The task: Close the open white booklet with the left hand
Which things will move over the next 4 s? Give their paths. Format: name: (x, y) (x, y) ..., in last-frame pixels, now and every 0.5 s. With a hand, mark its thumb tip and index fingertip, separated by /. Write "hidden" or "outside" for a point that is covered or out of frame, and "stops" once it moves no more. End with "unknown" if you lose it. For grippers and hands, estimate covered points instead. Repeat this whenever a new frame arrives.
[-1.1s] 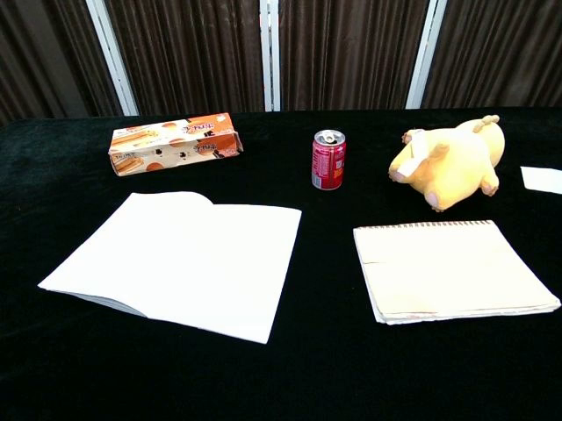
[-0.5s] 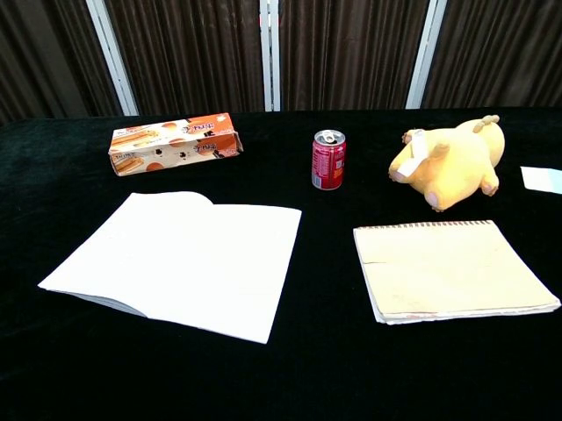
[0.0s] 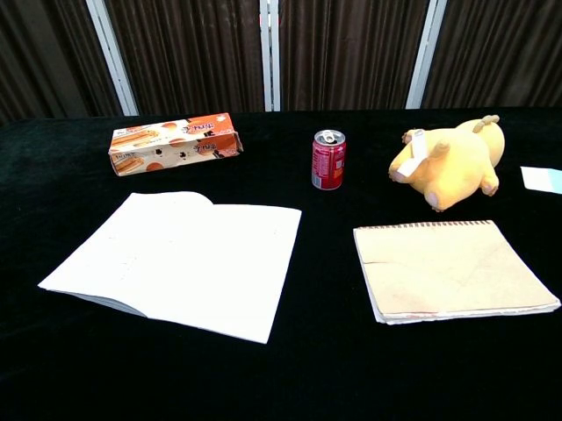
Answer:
white booklet: (182, 261) (182, 261) (182, 261) (182, 261) (191, 250) (204, 235) (228, 257) (233, 265) (233, 265)
left hand: outside (0, 285)/(41, 187) (46, 303)/(108, 205) (76, 298)/(131, 210) (91, 269)/(142, 199) (117, 228)/(163, 135) (138, 226)/(178, 129) (121, 234)/(159, 134) outside

